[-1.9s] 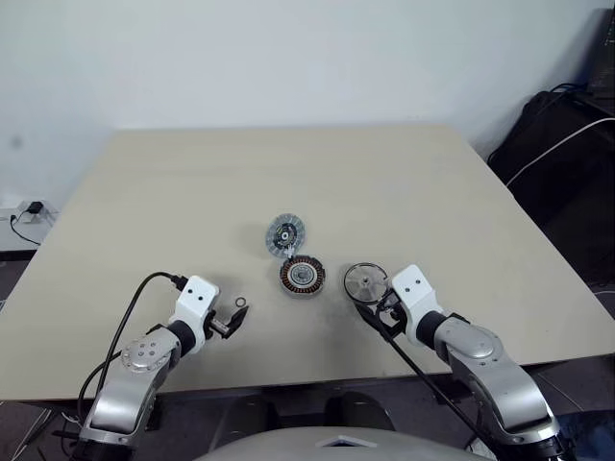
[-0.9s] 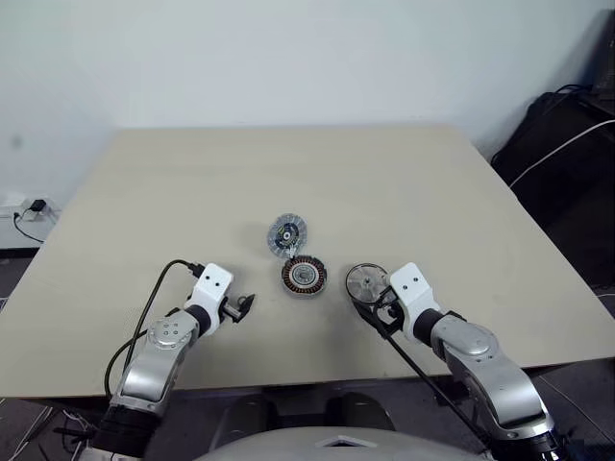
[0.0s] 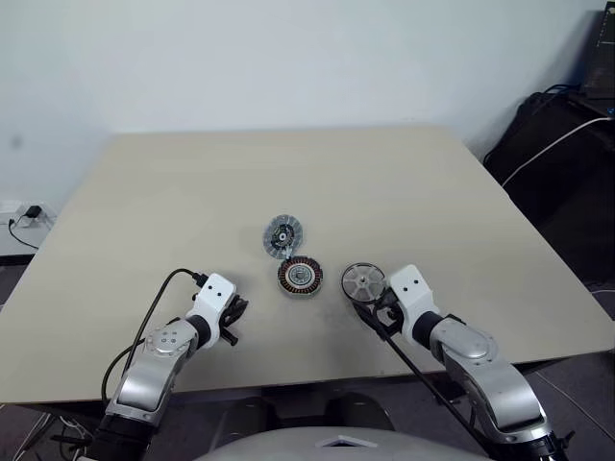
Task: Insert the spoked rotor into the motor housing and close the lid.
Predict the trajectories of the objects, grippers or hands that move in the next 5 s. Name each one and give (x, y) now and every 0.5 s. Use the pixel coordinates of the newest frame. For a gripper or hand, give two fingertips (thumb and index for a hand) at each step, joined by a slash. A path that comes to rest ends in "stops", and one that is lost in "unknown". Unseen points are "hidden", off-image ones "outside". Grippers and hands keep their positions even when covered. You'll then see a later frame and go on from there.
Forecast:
small metal ring: (241, 301) (280, 273) (300, 269) (307, 271) (308, 273) (307, 274) (307, 274) (305, 274) (304, 274) hidden hidden
left gripper: (238, 295)/(248, 302) (276, 267)/(284, 274) (296, 264)/(303, 269) (305, 266)/(311, 271) (302, 267)/(318, 275) (293, 260)/(318, 270) (276, 271)/(281, 274) (269, 272)/(274, 274) stops
right gripper: (352, 302)/(357, 300) (350, 300)/(355, 298) (347, 297)/(352, 295) (344, 294)/(348, 293) (342, 293)/(347, 292) (341, 293)/(346, 292) (332, 270)/(337, 267) (315, 271)/(320, 269) (301, 273)/(306, 270) (298, 273)/(303, 270) (292, 271)/(297, 268)

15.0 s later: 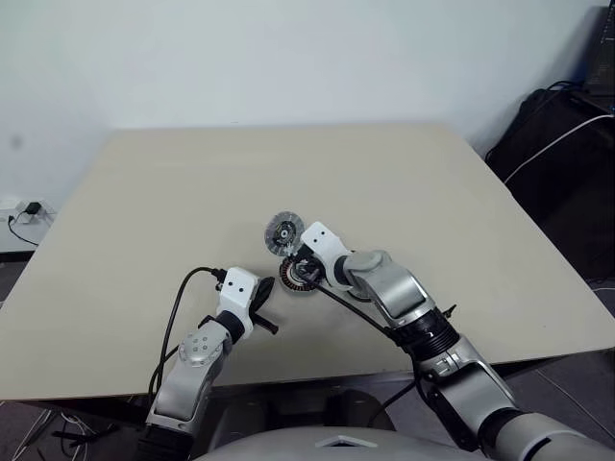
right gripper: (298, 269)/(303, 266) (296, 271)/(301, 268) (298, 268)/(303, 265) (300, 268)/(304, 265) (295, 271)/(300, 268) (296, 270)/(301, 267) (297, 269)/(302, 266) (324, 267)/(329, 264) (359, 266)/(364, 264) (382, 270)/(387, 268) (381, 273)/(386, 271)
human hand: outside outside outside outside outside outside outside outside outside (360, 218)/(361, 222) (305, 273)/(298, 268)

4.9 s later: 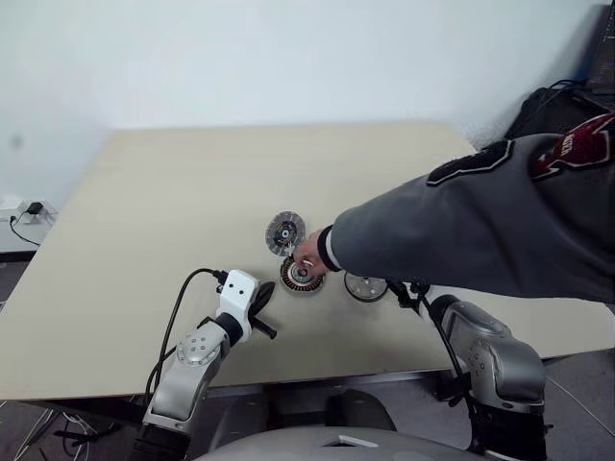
small metal ring: (301, 273) (300, 269) hidden hidden hidden (258, 287) (258, 287) (258, 284) (259, 281) (271, 278) (290, 274)
left gripper: (271, 281)/(275, 283) (270, 280)/(274, 282) (269, 280)/(273, 282) (269, 280)/(272, 282) (263, 280)/(270, 283) (237, 274)/(265, 284) (232, 276)/(259, 288) (243, 275)/(262, 286) (254, 275)/(264, 283) (268, 272)/(276, 280) (288, 268)/(295, 275)
right gripper: (381, 273)/(386, 271) (380, 273)/(384, 271) (378, 273)/(382, 271) (377, 273)/(382, 271) (376, 274)/(381, 272) (371, 272)/(376, 271) (357, 275)/(361, 273) (349, 281)/(354, 280) (342, 288)/(346, 287) stops
human hand: (307, 274)/(299, 269) (300, 272)/(295, 266) (268, 284)/(260, 280) (300, 235)/(295, 231) (326, 196)/(322, 192) outside outside outside outside outside outside

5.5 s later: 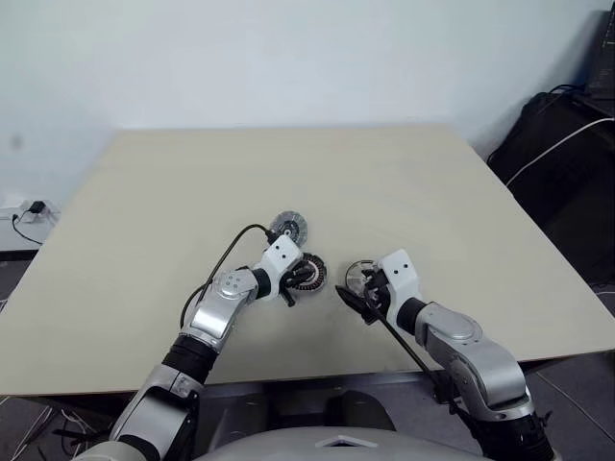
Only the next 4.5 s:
left gripper: (307, 264)/(314, 271) (298, 261)/(315, 270) (289, 263)/(307, 271) (281, 278)/(287, 281) (274, 290)/(278, 291) (274, 287)/(278, 289) (274, 286)/(278, 288) (274, 287)/(278, 289) (275, 291)/(279, 292) (276, 294)/(280, 296)
right gripper: (335, 286)/(340, 285) (335, 286)/(340, 285) (332, 279)/(337, 277) (318, 270)/(324, 266) (300, 270)/(305, 267) (297, 270)/(302, 267) (296, 269)/(301, 266) (318, 254)/(323, 252) (356, 258)/(360, 255) (378, 272)/(382, 267)

